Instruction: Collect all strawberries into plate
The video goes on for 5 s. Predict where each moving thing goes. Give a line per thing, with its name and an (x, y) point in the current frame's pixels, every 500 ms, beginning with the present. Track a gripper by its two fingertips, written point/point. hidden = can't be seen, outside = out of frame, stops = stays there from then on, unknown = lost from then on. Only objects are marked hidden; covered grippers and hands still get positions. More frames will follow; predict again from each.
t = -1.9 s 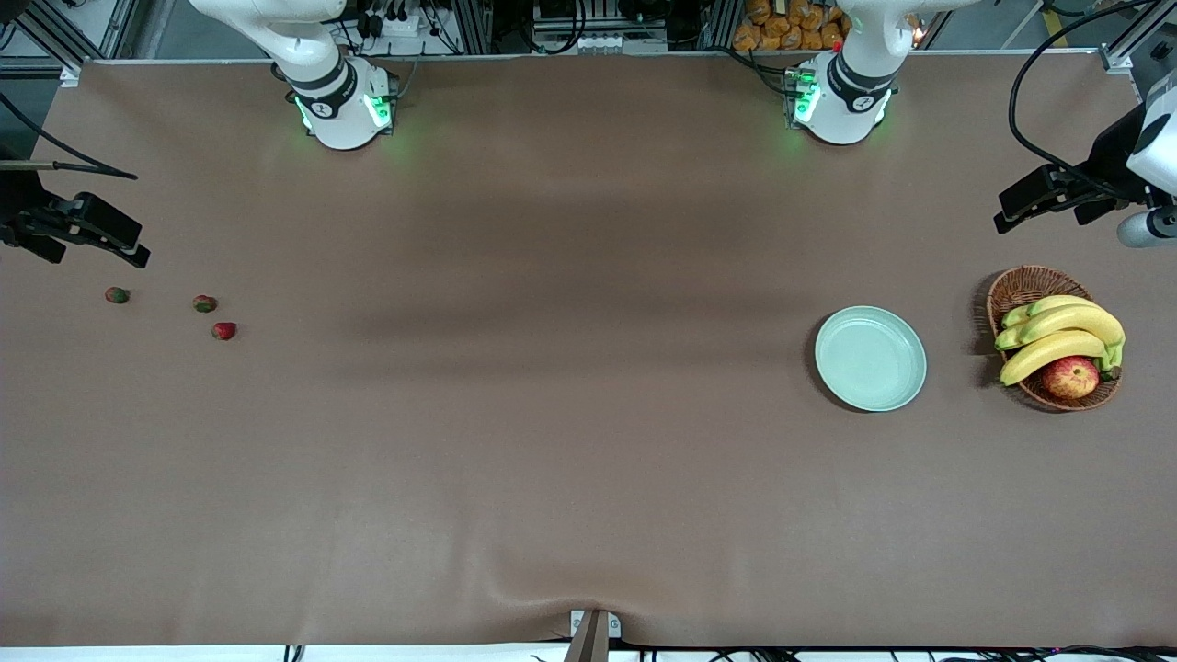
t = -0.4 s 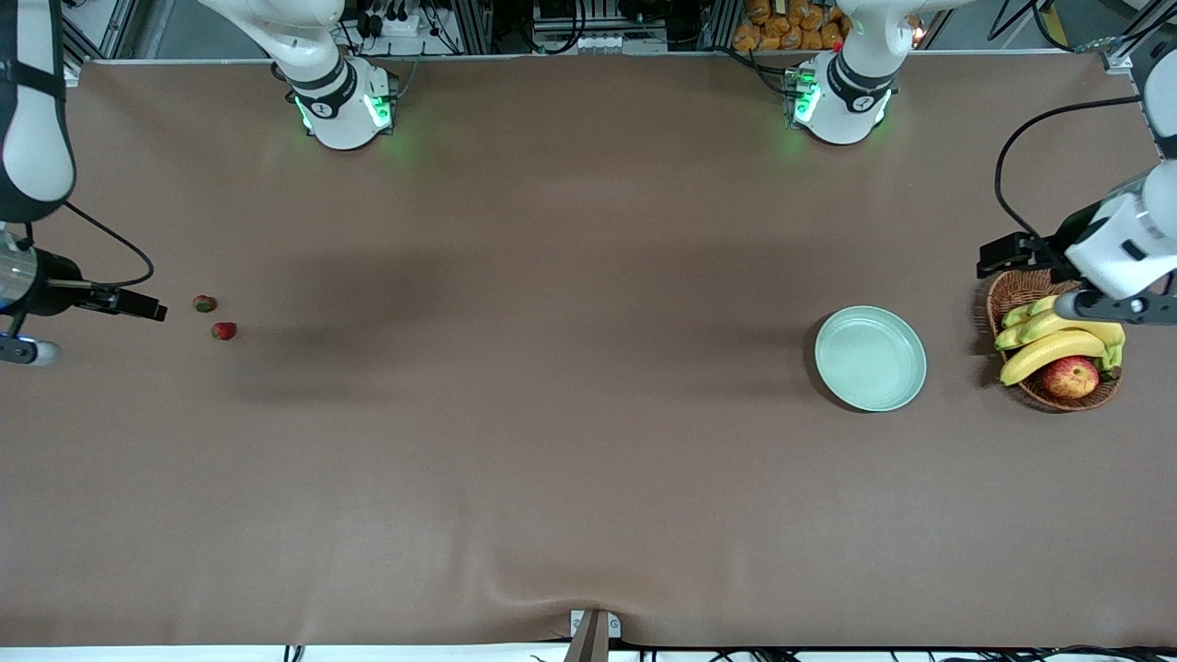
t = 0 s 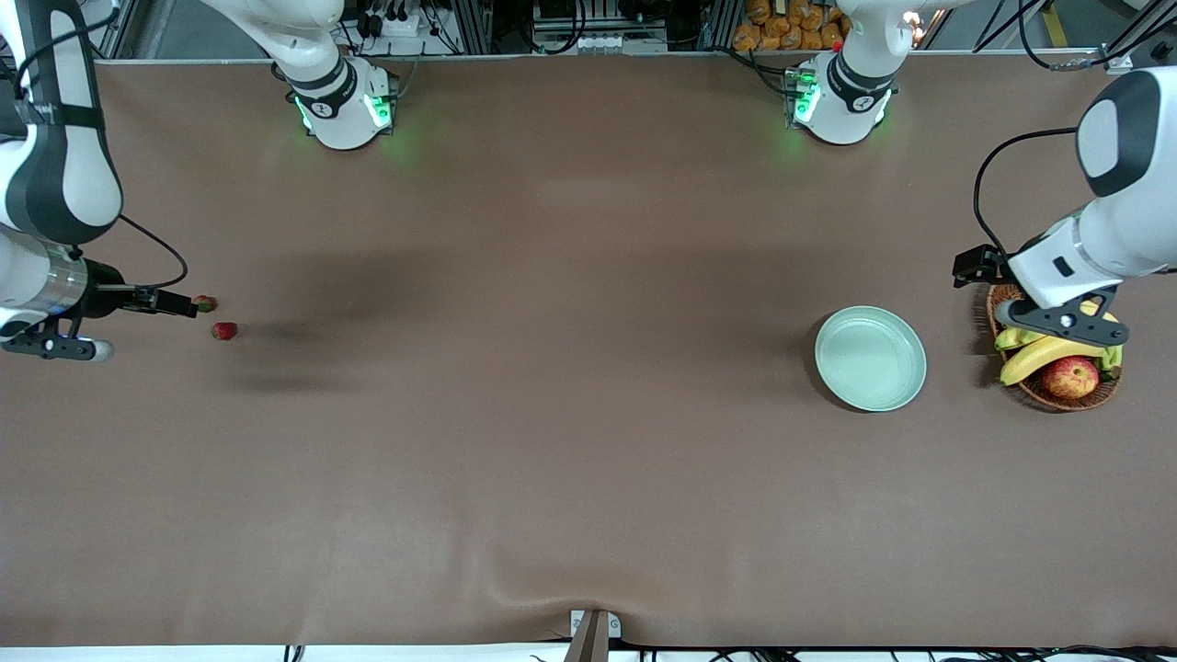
red strawberry: (223, 331) (223, 331) (223, 331) (223, 331) (223, 331) (239, 337) (278, 352) (365, 360) (497, 360) (588, 351) (633, 342)
pale green plate: (870, 357) (870, 357) (870, 357) (870, 357) (870, 357) (870, 357) (870, 357) (870, 357) (865, 360) (838, 365) (806, 367)
robot's left gripper: (958, 284)/(1022, 300) (955, 290)/(1007, 325) (974, 302)/(1010, 348) (971, 322)/(996, 369) (966, 330)/(989, 375) (948, 340)/(967, 383) (942, 344)/(956, 380) (924, 348)/(936, 384) (916, 350)/(927, 386) (891, 354)/(898, 391) (858, 361)/(861, 397)
robot's right gripper: (142, 306)/(194, 311) (154, 324)/(200, 326) (184, 332)/(225, 332) (198, 332)/(227, 330) (212, 333)/(229, 332) (215, 336)/(230, 335) (264, 356)/(279, 357) (359, 362)/(373, 367) (487, 360)/(500, 369) (583, 349)/(594, 360) (622, 332)/(638, 349)

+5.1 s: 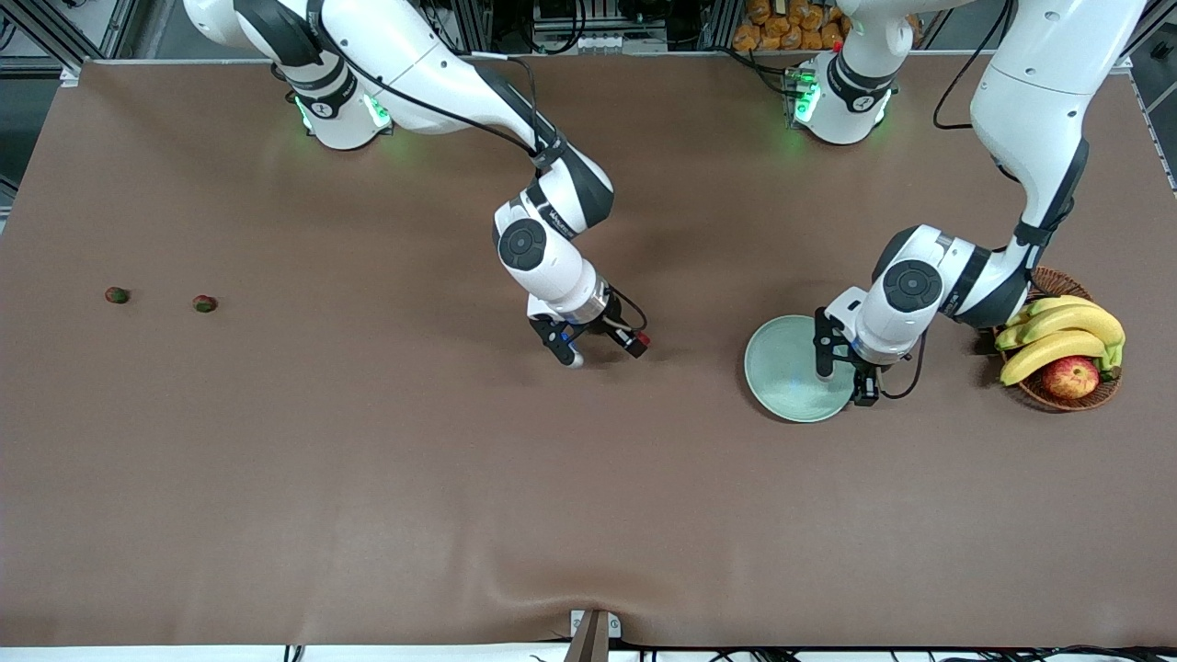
robot's left gripper: (854, 362)/(857, 398) (861, 361)/(865, 404) (911, 370)/(918, 419) (904, 368)/(911, 418) (881, 364)/(887, 415) (871, 365)/(876, 415) (841, 368)/(845, 408) (709, 328)/(710, 365) (664, 306)/(662, 339) (652, 312)/(649, 345) (640, 313)/(638, 345)
robot's right gripper: (621, 329)/(641, 350) (598, 343)/(625, 376) (521, 355)/(555, 389) (344, 372)/(387, 397) (229, 351)/(279, 363) (161, 326)/(211, 327) (158, 308)/(199, 306) (170, 296)/(201, 294) (181, 299)/(208, 297) (188, 299)/(211, 297) (193, 302)/(208, 301)

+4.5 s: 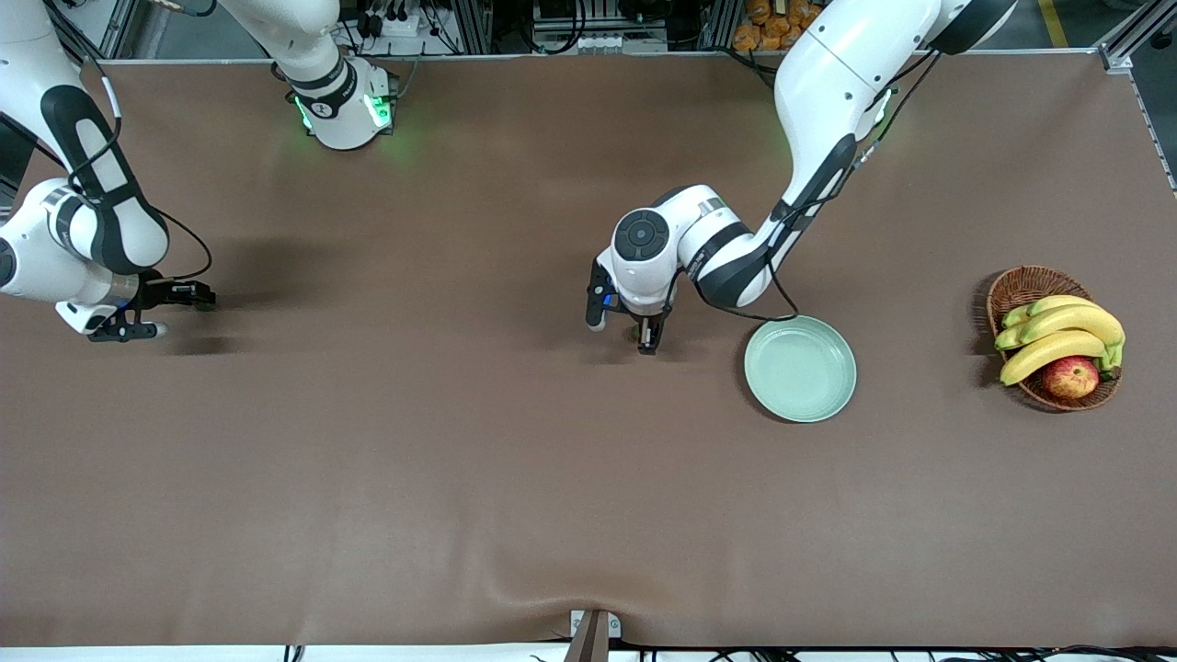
dark red strawberry: (204, 303) (191, 309) (180, 316) (185, 324) (252, 331) (372, 340) (493, 357) (588, 360) (630, 360) (653, 359) (651, 359)
robot's left gripper: (652, 312)/(649, 345) (639, 312)/(638, 345) (639, 327)/(638, 343) (732, 344)/(735, 361) (806, 332)/(809, 350) (813, 355)/(817, 372) (823, 371)/(826, 388) (827, 370)/(831, 394) (848, 372)/(853, 413) (846, 380)/(861, 434) (779, 364)/(799, 416)
robot's right gripper: (189, 299)/(211, 297) (193, 303)/(207, 301) (165, 315)/(181, 314) (167, 321)/(183, 320) (244, 326)/(260, 330) (361, 333)/(375, 341) (486, 351)/(497, 362) (586, 353)/(595, 365) (630, 351)/(638, 363) (646, 335)/(665, 362) (607, 352)/(632, 388)

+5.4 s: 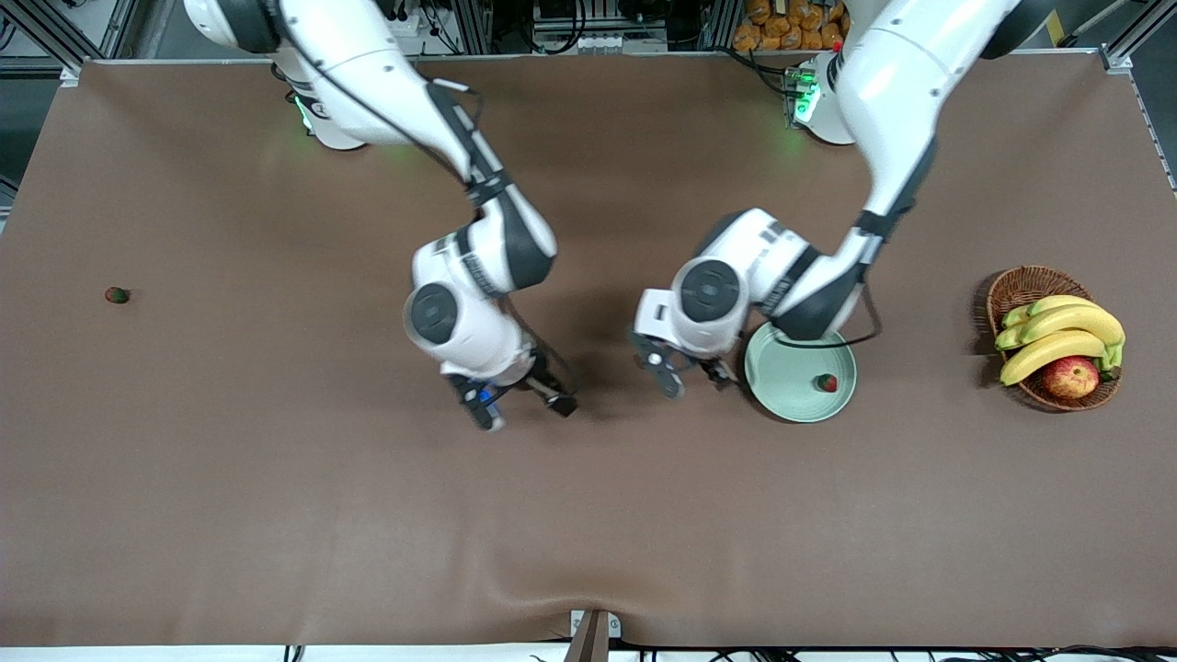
green-topped strawberry: (116, 294) (116, 294) hidden hidden hidden (116, 294) (127, 294) (125, 296) (128, 322) (204, 354) (318, 383)
robot's left gripper: (683, 331)/(712, 374) (624, 328)/(654, 364) (622, 338)/(650, 370) (631, 346)/(654, 376) (637, 348)/(654, 371) (653, 351)/(663, 364) (755, 367)/(767, 381) (799, 353)/(810, 367) (819, 351)/(832, 368) (822, 344)/(859, 385) (876, 362)/(927, 404)
robot's right gripper: (543, 367)/(572, 404) (396, 372)/(435, 402) (226, 360)/(272, 377) (109, 332)/(161, 336) (67, 301)/(117, 301) (73, 282)/(114, 281) (107, 292)/(135, 291) (114, 295)/(130, 294) (108, 319)/(124, 317) (192, 351)/(207, 352) (310, 375)/(323, 382)

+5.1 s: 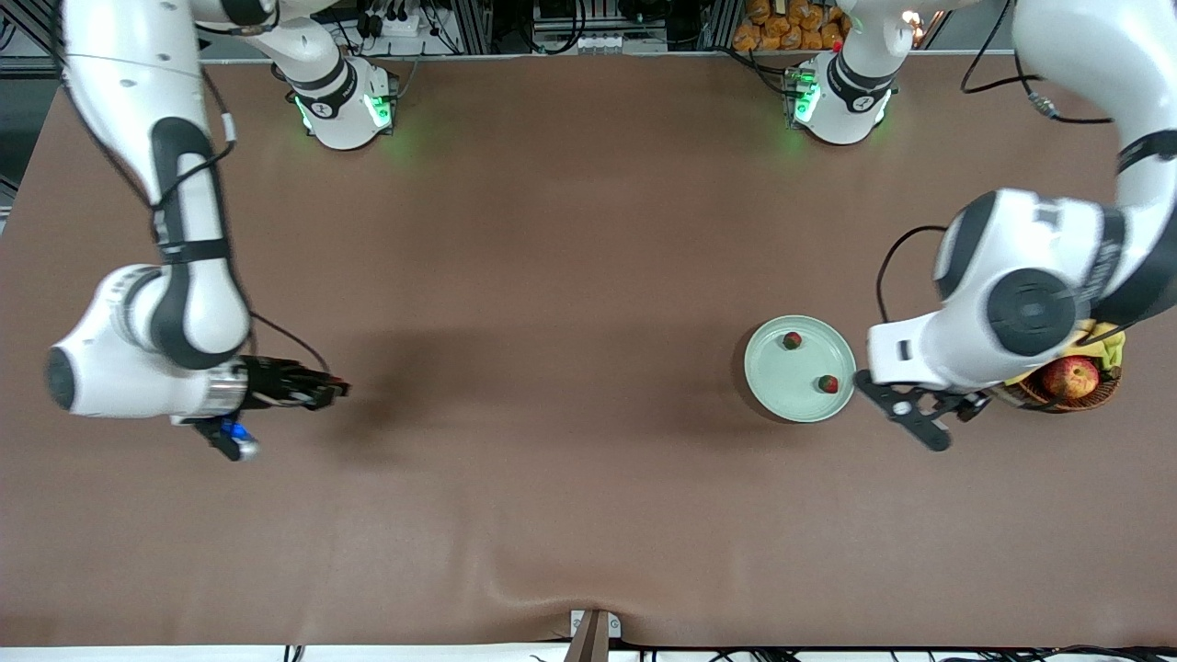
green-topped strawberry: (340, 388) (451, 380) (562, 373) (660, 367) (668, 373) (664, 368) hidden hidden hidden hidden hidden
robot's left gripper: (883, 359)/(937, 401) (917, 324)/(976, 362) (878, 325)/(940, 343) (814, 332)/(876, 338) (765, 339)/(821, 338) (708, 325)/(762, 325) (657, 340)/(700, 341) (650, 355)/(688, 356) (645, 355)/(675, 352) (649, 363)/(676, 359) (654, 366)/(669, 364)
robot's right gripper: (334, 380)/(347, 388) (481, 387)/(491, 399) (603, 372)/(612, 385) (661, 352)/(670, 364) (651, 346)/(671, 375) (581, 373)/(607, 411) (471, 383)/(506, 418) (436, 388)/(472, 423) (377, 404)/(412, 438) (307, 406)/(350, 434) (164, 370)/(216, 391)

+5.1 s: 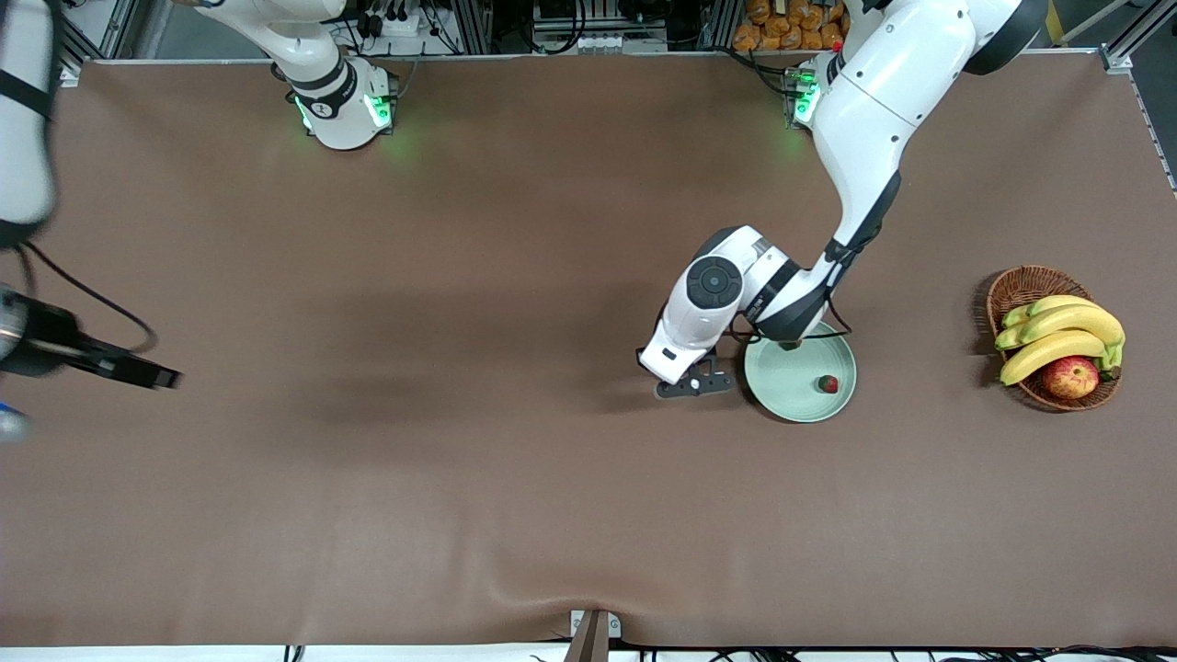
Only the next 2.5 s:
robot's left gripper: (658, 370)/(673, 368) (699, 391)/(716, 388) (769, 392)/(787, 392) (770, 381)/(800, 382) (805, 376)/(864, 377) (877, 314)/(947, 306)
robot's right gripper: (129, 360)/(181, 381) (56, 277)/(116, 294) (56, 254)/(121, 269) (37, 259)/(106, 274) stops

